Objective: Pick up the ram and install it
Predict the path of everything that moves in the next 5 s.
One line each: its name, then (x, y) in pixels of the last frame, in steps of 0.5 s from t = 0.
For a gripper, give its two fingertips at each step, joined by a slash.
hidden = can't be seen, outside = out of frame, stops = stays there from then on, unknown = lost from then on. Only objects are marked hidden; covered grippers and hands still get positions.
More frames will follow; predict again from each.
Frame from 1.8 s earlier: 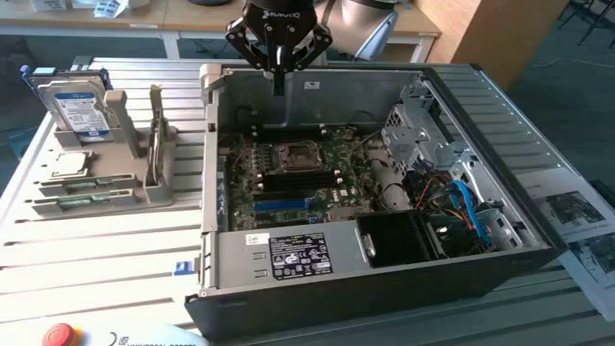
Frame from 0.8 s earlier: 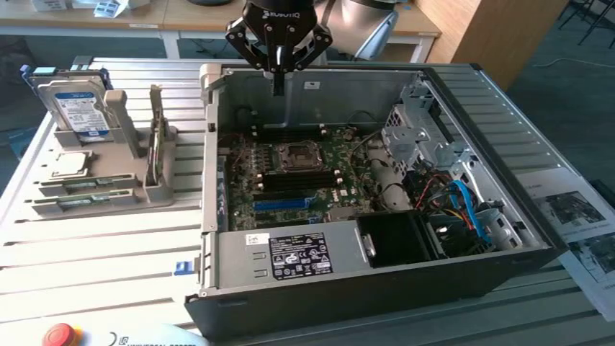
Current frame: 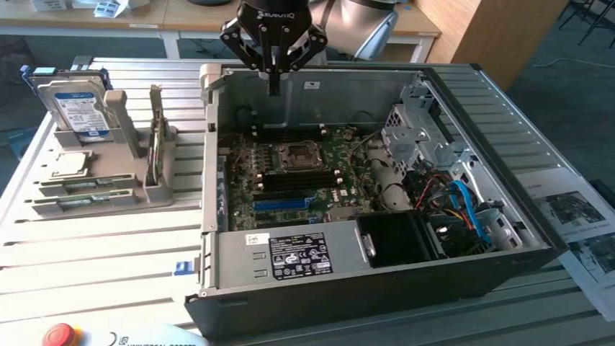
gripper: (272, 94)/(272, 94) (267, 94)/(267, 94) (261, 94)/(261, 94) (253, 95)/(253, 95) (245, 95)/(245, 95) (239, 95)/(239, 95) (232, 95)/(232, 95) (226, 95)/(225, 95) (219, 95)/(219, 95) (211, 96)/(211, 96) (204, 96)/(204, 96)

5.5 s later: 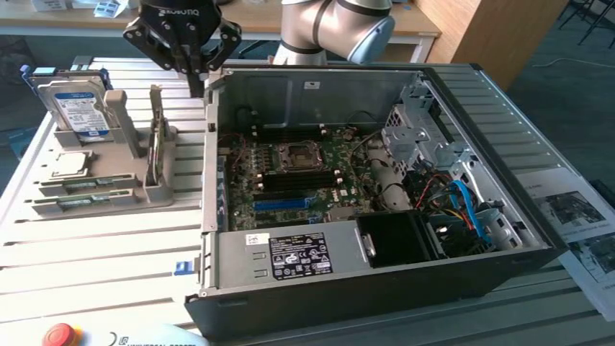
gripper: (196, 96)/(196, 96) (188, 96)/(188, 96) (179, 96)/(179, 96) (171, 97)/(170, 97) (162, 97)/(162, 97) (153, 97)/(152, 97) (142, 97)/(142, 97) (131, 98)/(131, 98) (120, 98)/(120, 98) (106, 98)/(106, 98) (94, 99)/(94, 99)

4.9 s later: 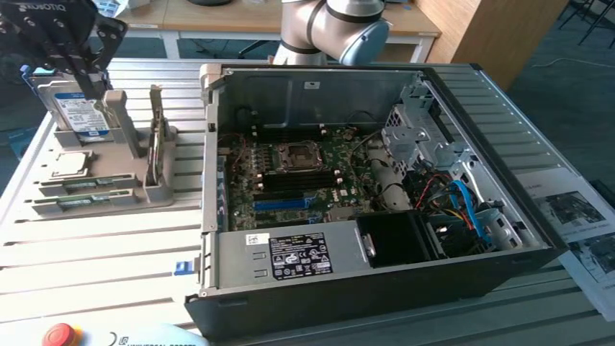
gripper: (96, 99)/(96, 99) (84, 99)/(84, 99) (73, 99)/(73, 99) (68, 99)/(68, 99) (68, 99)/(68, 99) (68, 99)/(68, 99) (70, 96)/(69, 96) (72, 91)/(72, 91) (73, 90)/(73, 90) (71, 90)/(71, 90) (64, 90)/(64, 90)

